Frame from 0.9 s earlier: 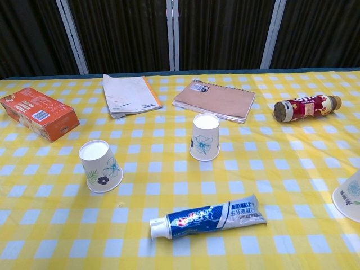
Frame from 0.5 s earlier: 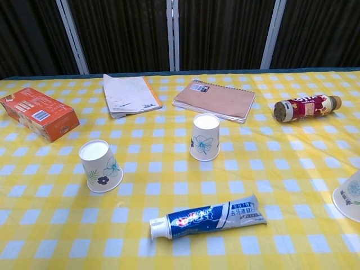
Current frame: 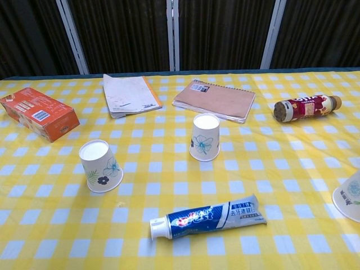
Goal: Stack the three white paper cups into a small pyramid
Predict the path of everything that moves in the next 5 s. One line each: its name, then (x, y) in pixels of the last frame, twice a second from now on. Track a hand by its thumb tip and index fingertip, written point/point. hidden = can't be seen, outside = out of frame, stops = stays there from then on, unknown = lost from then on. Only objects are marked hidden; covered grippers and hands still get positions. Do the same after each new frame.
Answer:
white floral paper cup: (101, 167) (101, 167) (101, 167) (102, 164) (107, 153) (139, 129) (178, 132) (186, 138) stops
white floral paper cup: (205, 137) (205, 137) (205, 137) (205, 137) (205, 137) (205, 137) (216, 139) (219, 140) stops
left robot hand: outside (24, 165)/(57, 124) (54, 166)/(86, 129) (78, 163)/(105, 136) (88, 151)/(108, 129) (124, 125)/(141, 106) (165, 127)/(180, 108) (152, 133)/(175, 96) (75, 137)/(103, 82) outside outside

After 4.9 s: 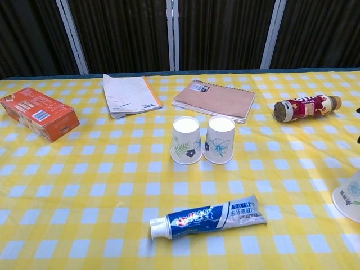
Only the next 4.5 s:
white floral paper cup with black line: (358, 196) (358, 196) (355, 188) (328, 139) (257, 98) (221, 98) (206, 105) (208, 108) stops
right robot hand: (359, 188)/(358, 142) (359, 194)/(358, 158) (359, 190)/(354, 160) (343, 140)/(325, 112) (271, 95)/(254, 70) (230, 95)/(215, 73) (211, 102)/(199, 82) (211, 104)/(195, 73) (259, 101)/(237, 50) (326, 103)/(304, 44)

